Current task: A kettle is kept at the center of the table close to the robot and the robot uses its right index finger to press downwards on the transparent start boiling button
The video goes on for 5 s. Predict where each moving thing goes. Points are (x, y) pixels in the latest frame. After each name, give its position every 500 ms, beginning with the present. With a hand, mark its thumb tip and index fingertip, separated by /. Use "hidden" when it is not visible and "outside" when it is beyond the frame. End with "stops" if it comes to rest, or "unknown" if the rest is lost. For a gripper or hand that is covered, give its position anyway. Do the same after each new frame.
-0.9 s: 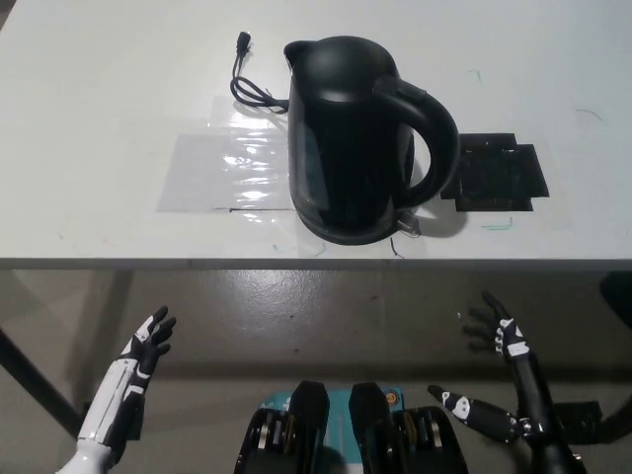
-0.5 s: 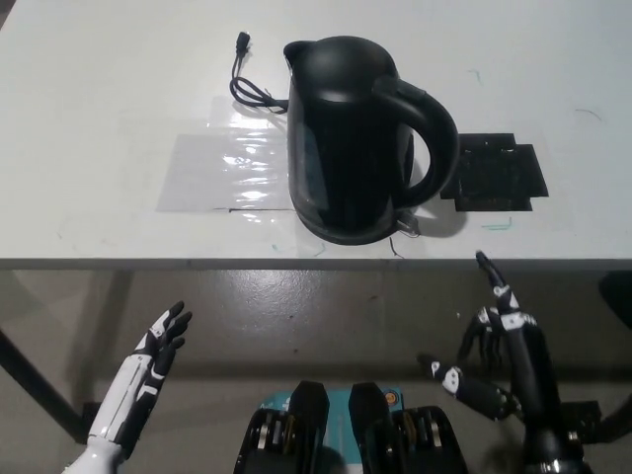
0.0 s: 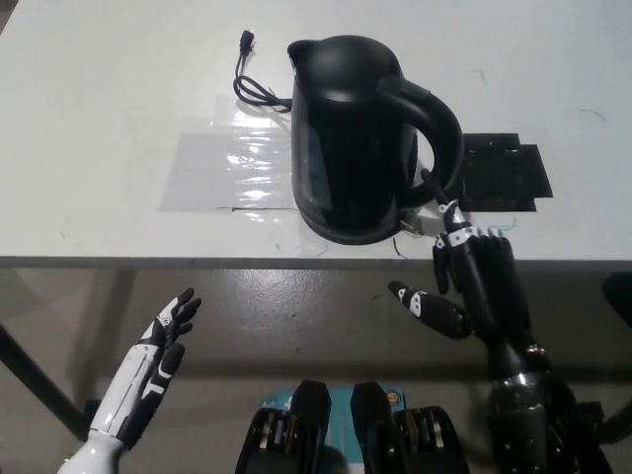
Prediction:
left robot hand: (180, 347)/(191, 290) (183, 347)/(195, 291) (184, 348)/(197, 292) (185, 347)/(198, 291) (186, 346)/(199, 290) (186, 346)/(199, 289) (187, 352)/(201, 295) (189, 358)/(202, 301) stops
right robot hand: (392, 286)/(425, 172) (395, 303)/(417, 199) (402, 320)/(413, 218) (407, 321)/(413, 219) (409, 317)/(414, 216) (412, 316)/(416, 216) (411, 316)/(413, 216) (409, 316)/(411, 216) (409, 318)/(410, 217) (412, 312)/(414, 213) (411, 312)/(412, 212)

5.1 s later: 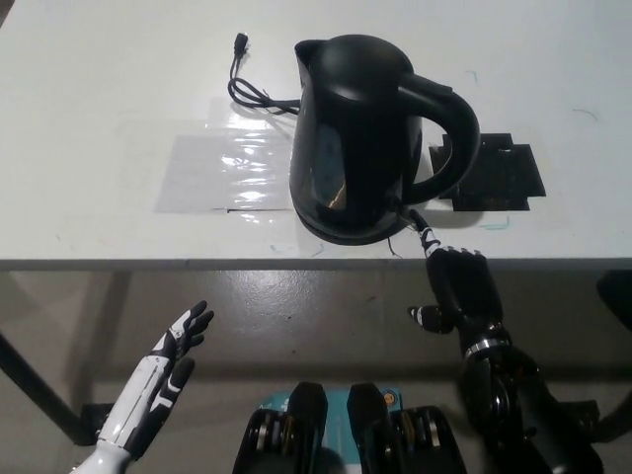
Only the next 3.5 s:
left robot hand: (190, 360)/(204, 303) (189, 358)/(203, 302) (187, 354)/(202, 297) (186, 353)/(201, 296) (185, 354)/(200, 297) (185, 352)/(200, 296) (185, 357)/(199, 302) (183, 373)/(198, 318)
right robot hand: (411, 312)/(412, 212) (406, 310)/(407, 211) (406, 309)/(403, 210) (410, 305)/(410, 205) (414, 311)/(429, 203) (418, 337)/(449, 213) (439, 403)/(467, 285) (458, 444)/(496, 334)

